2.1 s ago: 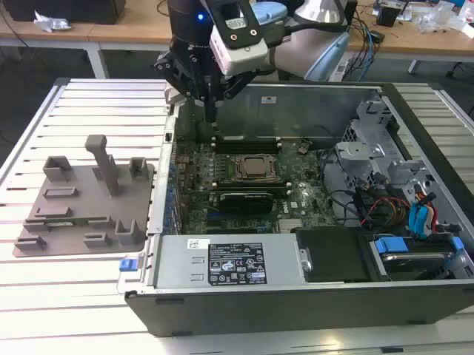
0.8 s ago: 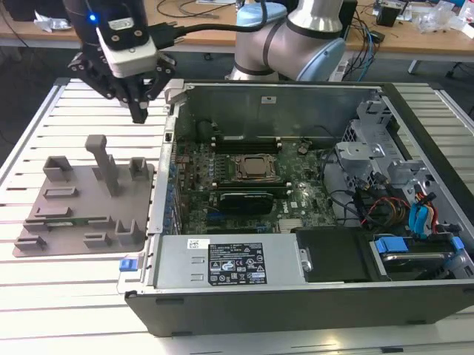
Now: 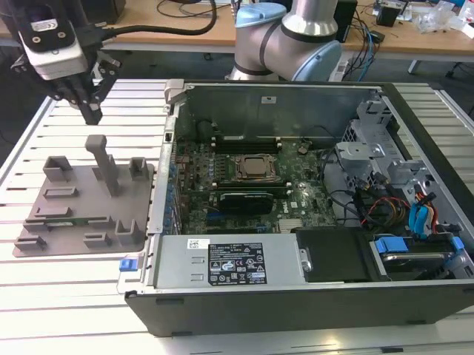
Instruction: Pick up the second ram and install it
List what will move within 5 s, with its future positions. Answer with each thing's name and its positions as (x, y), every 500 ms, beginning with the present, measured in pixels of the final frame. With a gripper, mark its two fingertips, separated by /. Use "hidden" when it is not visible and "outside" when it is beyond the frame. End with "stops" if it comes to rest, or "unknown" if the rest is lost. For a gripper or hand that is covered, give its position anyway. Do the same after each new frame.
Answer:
gripper: (95, 122)/(95, 122) (74, 122)/(74, 122) (62, 123)/(62, 123) (45, 124)/(45, 124) (37, 130)/(37, 130) (30, 145)/(30, 145) stops

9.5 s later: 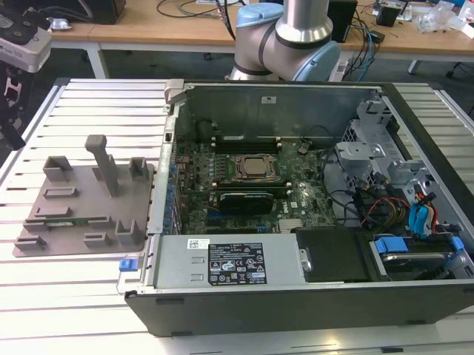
gripper: (22, 146)/(22, 146) (22, 146)/(22, 146) (21, 146)/(21, 146) (21, 146)/(21, 146) (21, 146)/(20, 146) (20, 146)/(20, 146) (20, 147)/(20, 147) (19, 147)/(19, 147) (19, 147)/(19, 147) (22, 144)/(17, 151) (23, 143)/(16, 153)

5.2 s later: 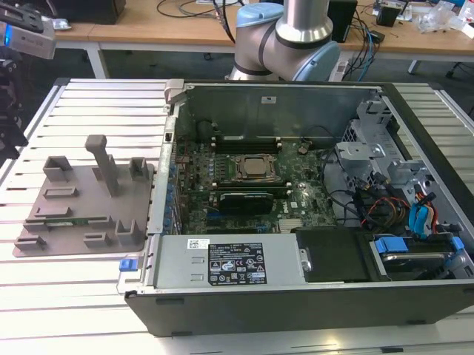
gripper: (25, 145)/(18, 156) (35, 156)/(28, 166) (39, 162)/(33, 172) (42, 166)/(36, 176) (45, 170)/(39, 180) (47, 173)/(41, 184) (49, 177)/(44, 187) (51, 179)/(46, 190) (54, 183)/(48, 193) (56, 187)/(51, 197) (58, 190)/(53, 201)

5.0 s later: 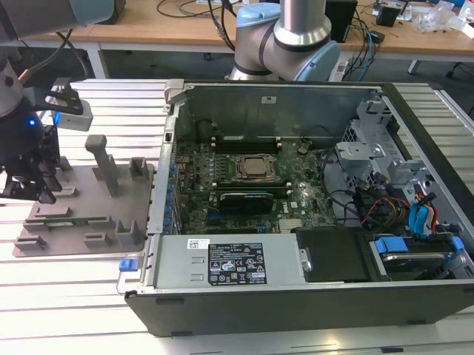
gripper: (58, 190)/(53, 201) (60, 194)/(56, 204) (62, 197)/(57, 207) (64, 201)/(60, 211) (66, 202)/(62, 212) (69, 207)/(65, 217) (72, 212)/(68, 222) (74, 217)/(70, 226) (73, 220)/(72, 222) stops

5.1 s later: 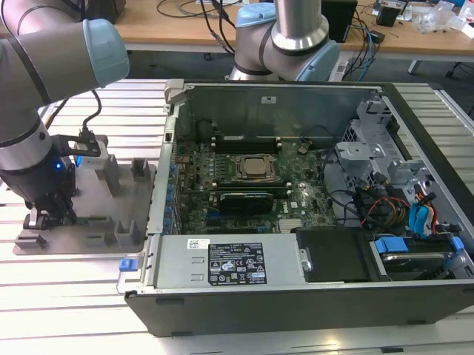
green RAM stick: (68, 221) (67, 220) (64, 215) (59, 207) (53, 199) (49, 193) (44, 186) (39, 179) (34, 171) (28, 162) (23, 154)
gripper: (73, 221)/(72, 222) (72, 220)/(72, 222) (68, 213)/(67, 215) (62, 204)/(61, 206) (57, 197)/(57, 199) (53, 191)/(52, 193) (49, 186)/(49, 188) (46, 180)/(45, 182) (42, 174)/(41, 176) (36, 165)/(35, 167) (29, 155)/(28, 157)

